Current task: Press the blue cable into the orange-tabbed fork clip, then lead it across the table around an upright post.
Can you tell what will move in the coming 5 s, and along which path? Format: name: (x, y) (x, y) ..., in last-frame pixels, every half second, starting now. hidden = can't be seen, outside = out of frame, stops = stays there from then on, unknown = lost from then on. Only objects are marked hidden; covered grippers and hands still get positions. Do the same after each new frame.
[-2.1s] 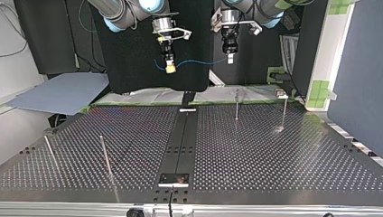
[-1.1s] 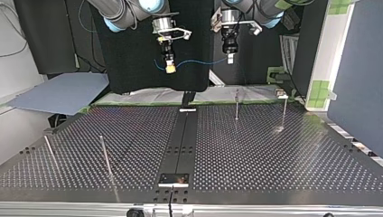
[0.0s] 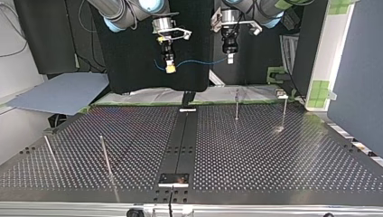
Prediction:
blue cable: (191, 61) (191, 61) (191, 61) (191, 58) (192, 57) (193, 56) (192, 61) (191, 74) (195, 81) (202, 86) (210, 86)
robot's left gripper: (231, 63) (231, 63) (231, 63) (231, 62) (232, 61) (230, 56) (228, 57) (228, 65) (231, 71) (238, 74) (245, 84)
robot's right gripper: (171, 69) (171, 69) (171, 69) (172, 65) (172, 64) (172, 64) (169, 69) (166, 87) (173, 93) (181, 99) (189, 95)

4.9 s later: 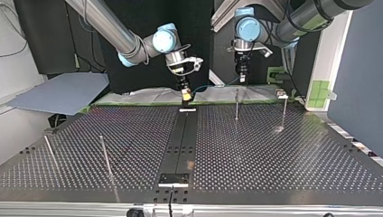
blue cable: (209, 86) (215, 86) (212, 87) (211, 89) (210, 91) (209, 91) (208, 91) (208, 94) (208, 97) (208, 100) (209, 101)
robot's left gripper: (243, 81) (254, 88) (252, 88) (249, 91) (247, 93) (249, 96) (249, 101) (255, 105) stops
robot's right gripper: (187, 96) (189, 92) (185, 88) (185, 89) (183, 90) (181, 91) (179, 92) (179, 99) (172, 104) stops

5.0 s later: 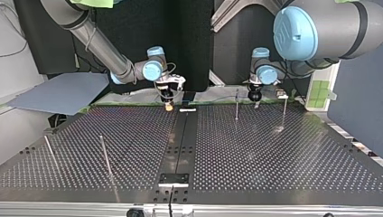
blue cable: (209, 101) (208, 103) (205, 110) (203, 116) (200, 121) (196, 124) (190, 130) (182, 133) (174, 135) (166, 135) (160, 133)
robot's right gripper: (170, 106) (169, 112) (165, 123) (163, 133) (158, 141) (149, 150) (139, 159) (125, 165) (109, 169) (91, 165) (77, 165)

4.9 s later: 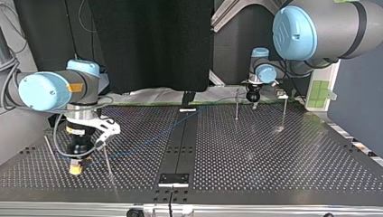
blue cable: (162, 133) (156, 133) (154, 136) (153, 137) (153, 135) (153, 132) (153, 134) (152, 135) (151, 134) (150, 132) (148, 131)
robot's right gripper: (80, 165) (67, 165) (70, 157) (82, 141) (91, 132) (93, 130) (102, 125) (107, 117) (113, 108) (115, 99) (112, 94)

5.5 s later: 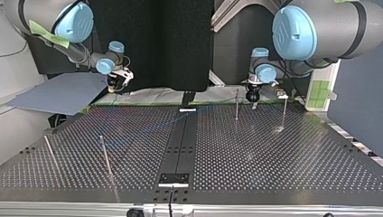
robot's left gripper: (252, 106) (252, 106) (251, 105) (247, 97) (245, 90) (246, 86) (246, 86) (246, 85) (240, 83) stops

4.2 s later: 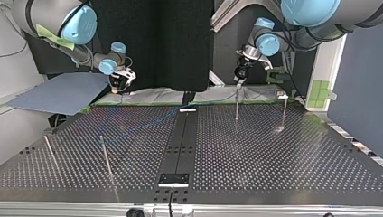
robot's left gripper: (238, 83) (238, 84) (239, 84) (237, 82) (232, 87) (225, 101) (218, 116) (214, 127) (192, 125) (155, 110) (131, 116)

